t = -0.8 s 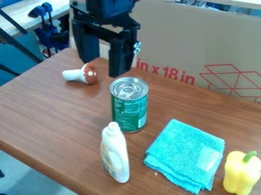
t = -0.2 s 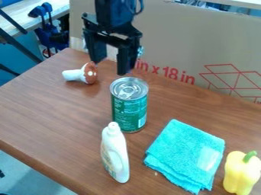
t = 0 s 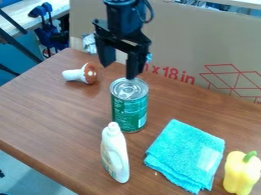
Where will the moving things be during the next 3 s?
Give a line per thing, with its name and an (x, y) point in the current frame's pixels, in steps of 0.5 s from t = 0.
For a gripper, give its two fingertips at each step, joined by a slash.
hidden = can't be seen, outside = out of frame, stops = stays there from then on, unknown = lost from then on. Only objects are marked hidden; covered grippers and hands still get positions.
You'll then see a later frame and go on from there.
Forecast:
green tin can: (129, 105) (129, 105) (129, 105) (126, 105) (111, 103) (96, 101) (66, 100)
black robot gripper: (109, 65)/(130, 78) (122, 75)/(143, 88) (126, 82)/(147, 94) (126, 87)/(147, 99) (107, 85)/(128, 98) (88, 83)/(109, 96) (54, 83)/(77, 95)

